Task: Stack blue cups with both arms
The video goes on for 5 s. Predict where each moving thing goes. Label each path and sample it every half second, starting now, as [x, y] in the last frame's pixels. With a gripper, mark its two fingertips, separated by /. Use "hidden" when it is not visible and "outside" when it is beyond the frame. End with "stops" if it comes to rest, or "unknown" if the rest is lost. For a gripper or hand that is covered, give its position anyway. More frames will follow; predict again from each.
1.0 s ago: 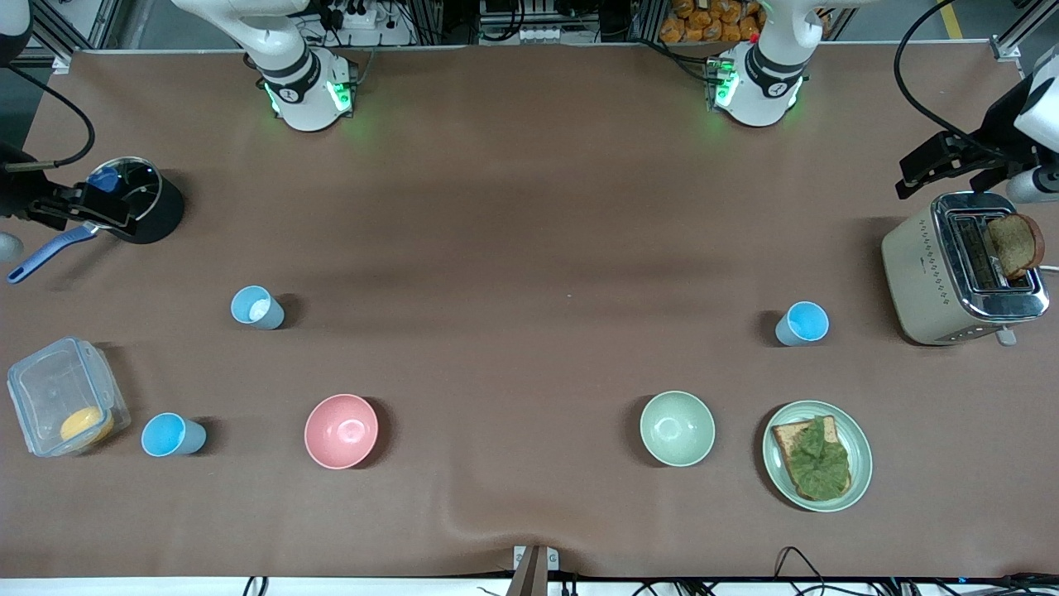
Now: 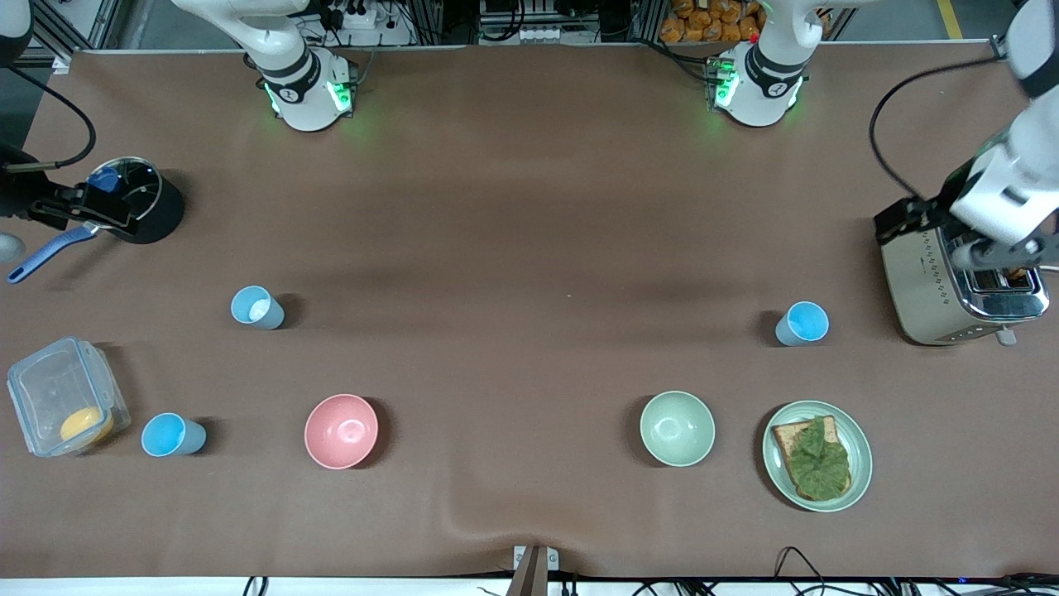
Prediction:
pale blue cup: [256, 308] [256, 308] [256, 308] [256, 308] [257, 308] [258, 308] [297, 304] [335, 299] [398, 291] [497, 283] [525, 286]
bright blue cup: [803, 324] [803, 324] [803, 324] [803, 324] [805, 326] [809, 329] [828, 328] [848, 326] [872, 320] [910, 315] [874, 316]
robot's left gripper: [882, 239]/[947, 233] [842, 277]/[898, 272] [829, 304]/[877, 298] [813, 319]/[858, 312] [808, 324]/[834, 320] [826, 329]/[828, 329] [839, 340]/[841, 340] [872, 334]/[874, 334] [895, 320]/[897, 320] [941, 313]/[943, 313] [896, 317]/[898, 317]
robot's right gripper: [70, 224]/[134, 229] [82, 227]/[145, 231] [133, 266]/[191, 267] [157, 300]/[208, 300] [185, 310]/[231, 308] [207, 311]/[244, 309] [242, 302]/[245, 302] [268, 298]/[269, 298] [388, 284]/[389, 284] [487, 278]/[488, 278] [510, 280]/[511, 280]

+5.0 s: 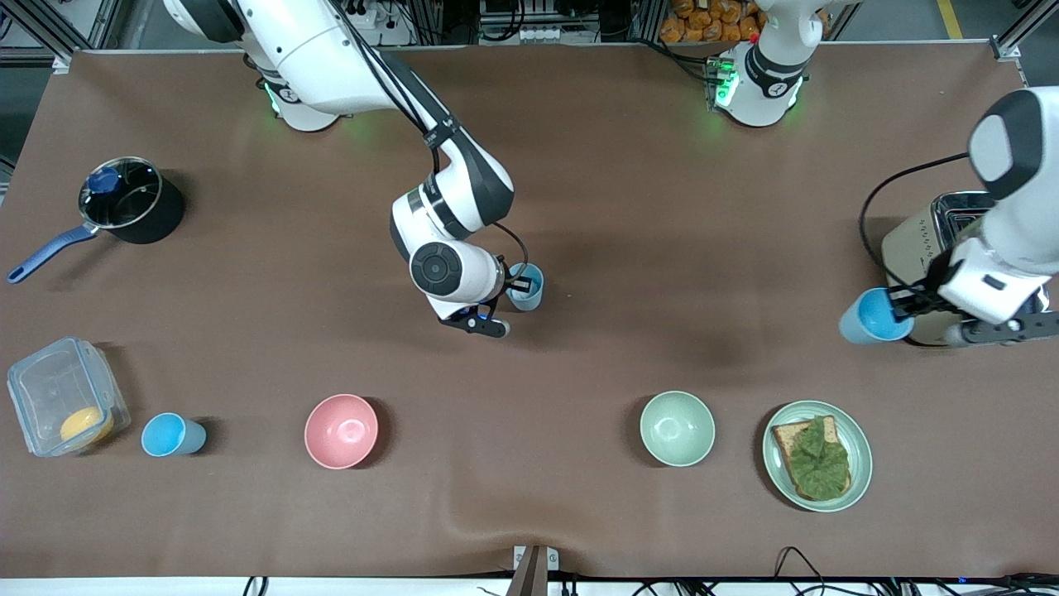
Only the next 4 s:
bright blue cup: [874, 316] [764, 307] [622, 272] [584, 276] [547, 280] [515, 283] stops
robot's left gripper: [896, 317]/[898, 317] [784, 307]/[786, 306] [625, 260]/[626, 259] [539, 265]/[540, 265] [526, 269]/[528, 268] [529, 271]/[531, 270] [546, 313]/[570, 298] [745, 352]/[795, 318] [900, 285]/[968, 272]
robot's right gripper: [510, 280]/[511, 280] [500, 283]/[525, 289] [428, 294]/[473, 309] [279, 303]/[329, 316] [201, 303]/[254, 312] [107, 256]/[168, 266] [70, 233]/[134, 242] [64, 226]/[129, 235] [57, 224]/[123, 233]

